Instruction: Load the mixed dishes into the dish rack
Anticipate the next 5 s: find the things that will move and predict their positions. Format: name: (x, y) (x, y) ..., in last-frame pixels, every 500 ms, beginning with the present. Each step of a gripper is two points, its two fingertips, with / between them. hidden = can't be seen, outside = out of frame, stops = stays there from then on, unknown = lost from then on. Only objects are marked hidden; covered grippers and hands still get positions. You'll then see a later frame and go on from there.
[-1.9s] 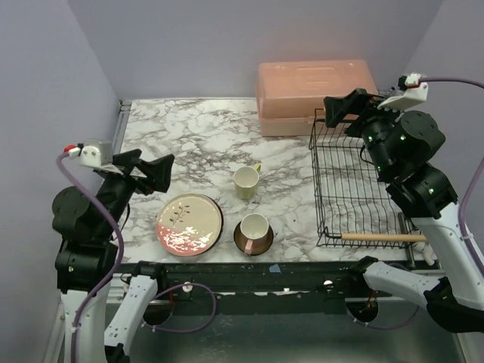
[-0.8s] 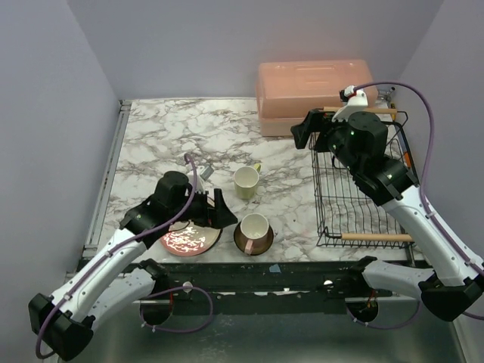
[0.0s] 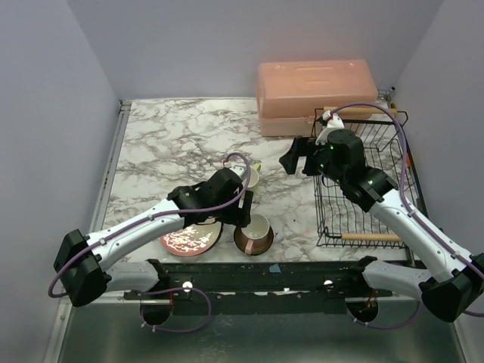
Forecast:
pink mug: (254, 231) (254, 231) (253, 231) (251, 229) (248, 221) (238, 205) (229, 199) (220, 181) (232, 166) (241, 167) (241, 163)
robot's left gripper: (230, 215)/(249, 221) (240, 222)/(251, 227) (245, 225)/(246, 225) (242, 221)/(243, 221) (240, 212)/(241, 212) (224, 195)/(224, 195) (217, 194)/(217, 195) (201, 175)/(201, 175) (216, 162)/(216, 162) (229, 165)/(229, 165) (231, 162)/(231, 162)
robot's right gripper: (282, 158)/(307, 156) (281, 158)/(306, 157) (284, 160)/(309, 159) (288, 159)/(313, 158) (286, 163)/(311, 162) (263, 175)/(279, 171) (254, 187)/(261, 179) (253, 187)/(261, 179) (243, 202)/(238, 190) (237, 187)/(235, 184) (231, 182)/(231, 182)

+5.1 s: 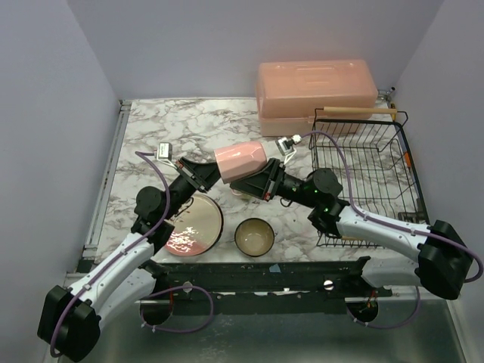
pink mug: (240, 163) (257, 156) (300, 149) (337, 131) hidden hidden hidden hidden hidden hidden (377, 144)
robot's left gripper: (231, 163)/(231, 163) (220, 178)/(223, 175) (176, 174)/(195, 171) (152, 163)/(181, 164) (146, 167)/(177, 170) (142, 168)/(174, 171) (143, 167)/(175, 171) (144, 167)/(176, 170) stops
robot's right gripper: (231, 182)/(231, 182) (241, 175)/(242, 175) (278, 168)/(280, 168) (327, 146)/(331, 147) (359, 148)/(362, 150) (354, 159)/(357, 161) (365, 162)/(367, 164) (361, 158)/(363, 161) (361, 152)/(370, 165) (355, 148)/(366, 160) (340, 133)/(359, 144)

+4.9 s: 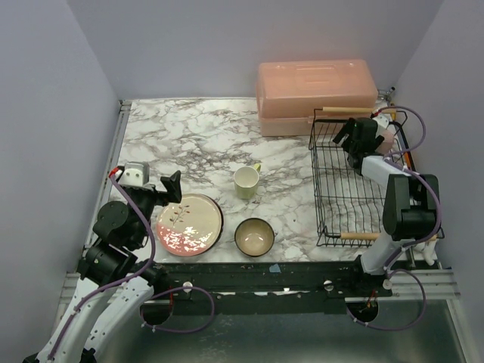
light green mug: (247, 182) (247, 182) (247, 182) (247, 182) (247, 182) (243, 188) (223, 133) (227, 146) (230, 159) (232, 161) (234, 165)
robot's left gripper: (147, 166)/(178, 170) (155, 166)/(186, 170) (203, 167)/(227, 175) (224, 173)/(245, 177) (237, 183)/(246, 185) (233, 182)/(234, 183) (209, 127)/(211, 128) (210, 150)/(211, 151) (219, 152)/(221, 153) (224, 159)/(225, 160) (228, 162)/(229, 163)
robot's right gripper: (341, 136)/(360, 148) (337, 117)/(357, 129) (315, 138)/(335, 144) (312, 142)/(332, 148) (312, 136)/(332, 143) (310, 133)/(330, 140) (298, 125)/(316, 131) (256, 132)/(262, 139) (232, 157)/(238, 168) (239, 174)/(241, 179) (241, 181)/(242, 186)

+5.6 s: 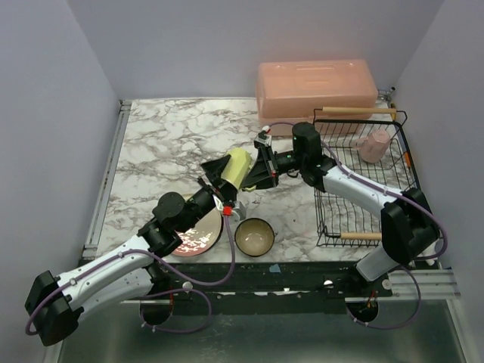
light green mug: (236, 169) (255, 139) (324, 126) (327, 136) (327, 144) stops
robot's left gripper: (228, 156)/(240, 175) (217, 149)/(237, 173) (189, 128)/(221, 147) (186, 126)/(218, 143) (188, 126)/(220, 144) (190, 126)/(221, 145) (190, 127)/(221, 145) (200, 130)/(229, 151) (215, 135)/(240, 159) (229, 133)/(252, 155) (229, 184)/(250, 194)
robot's right gripper: (241, 187)/(241, 189) (249, 159)/(251, 160) (325, 144)/(329, 144) (332, 159)/(335, 159) (324, 159)/(327, 159) (323, 162)/(326, 163) (319, 160)/(331, 161) (326, 144)/(341, 147) (320, 135)/(345, 141) (319, 140)/(337, 146) (315, 148)/(334, 151)

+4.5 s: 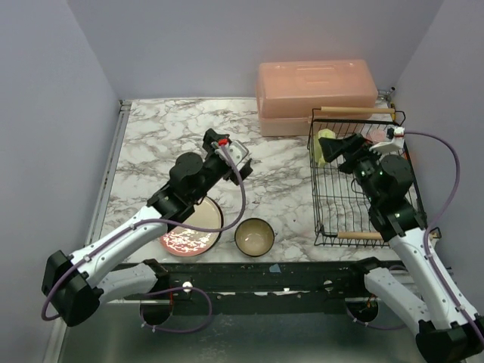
dark bowl with beige interior: (254, 237) (254, 237) (254, 237) (255, 237) (256, 237) (248, 213) (238, 184) (232, 162) (233, 161) (234, 163) (234, 167)
robot's left gripper: (227, 134)/(250, 157) (228, 178)/(250, 188) (232, 217)/(251, 225) (237, 229)/(249, 236) (243, 228)/(244, 228) (236, 203)/(236, 203) (212, 140)/(213, 140) (223, 155)/(223, 155) (225, 155)/(225, 155) (226, 157)/(226, 157) (226, 159)/(227, 160)
robot's right gripper: (321, 138)/(340, 146) (314, 148)/(333, 151) (314, 152)/(333, 156) (300, 160)/(314, 162) (298, 162)/(306, 161) (288, 156)/(299, 157) (274, 165)/(284, 166) (247, 176)/(257, 172) (238, 169)/(249, 168) stops

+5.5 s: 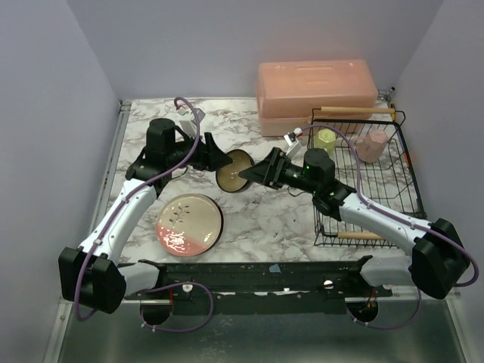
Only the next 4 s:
dark bowl with beige interior: (235, 171) (271, 138) hidden hidden hidden (343, 166) (343, 169) (343, 172) (343, 175)
robot's left gripper: (221, 156)/(232, 159) (205, 146)/(222, 153) (207, 147)/(223, 154) (209, 149)/(225, 155) (211, 149)/(226, 155) (214, 150)/(228, 156) (215, 152)/(230, 157) stops
robot's right gripper: (240, 174)/(248, 177) (264, 150)/(279, 155) (321, 121)/(345, 129) (346, 146)/(366, 154) (348, 158)/(368, 163) (344, 164)/(364, 166) (341, 162)/(361, 162) (335, 160)/(359, 161) (333, 153)/(359, 156)

